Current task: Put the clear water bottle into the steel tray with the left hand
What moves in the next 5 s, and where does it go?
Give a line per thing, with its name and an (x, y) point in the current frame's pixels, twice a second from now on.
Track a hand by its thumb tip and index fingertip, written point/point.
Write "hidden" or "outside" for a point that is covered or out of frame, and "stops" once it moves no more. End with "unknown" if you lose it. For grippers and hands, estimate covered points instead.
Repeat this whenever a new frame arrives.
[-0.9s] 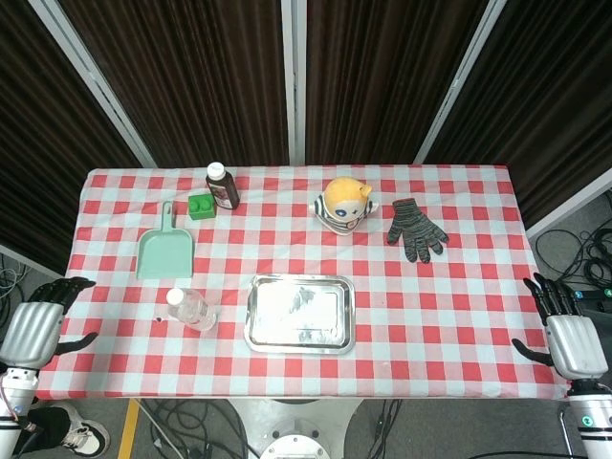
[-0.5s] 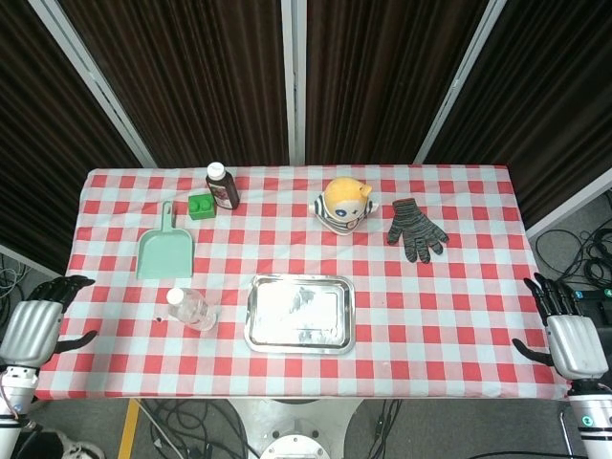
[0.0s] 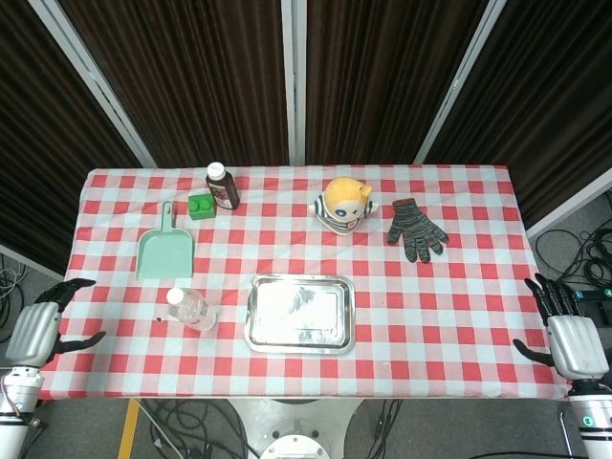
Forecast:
clear water bottle: (192, 310) (192, 310) (193, 310) (194, 311) (191, 310) (190, 293) (192, 252) (194, 239) (187, 264) (201, 255) (204, 259)
left robot hand: (105, 333)/(96, 282) (148, 330)/(128, 270) (186, 335)/(172, 273) (207, 333)/(198, 276) (206, 323)/(204, 286) (206, 296)/(202, 274) (211, 256)/(206, 236) (213, 244)/(208, 223) (208, 268)/(202, 249) (222, 262)/(217, 241) (225, 265)/(219, 244)

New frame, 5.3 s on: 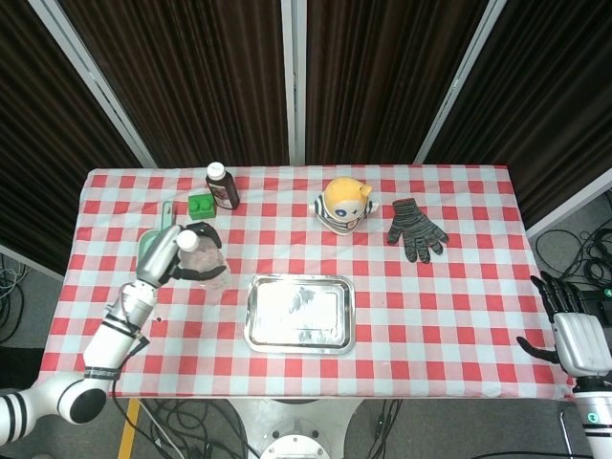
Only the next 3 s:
clear water bottle: (206, 262) (251, 280) (273, 297) (274, 302) stops
left robot hand: (227, 267)/(221, 247) (270, 286)/(266, 266) (292, 304)/(290, 282) (293, 311)/(293, 288) (291, 314)/(293, 273) (276, 300)/(274, 233) (224, 248)/(208, 173)

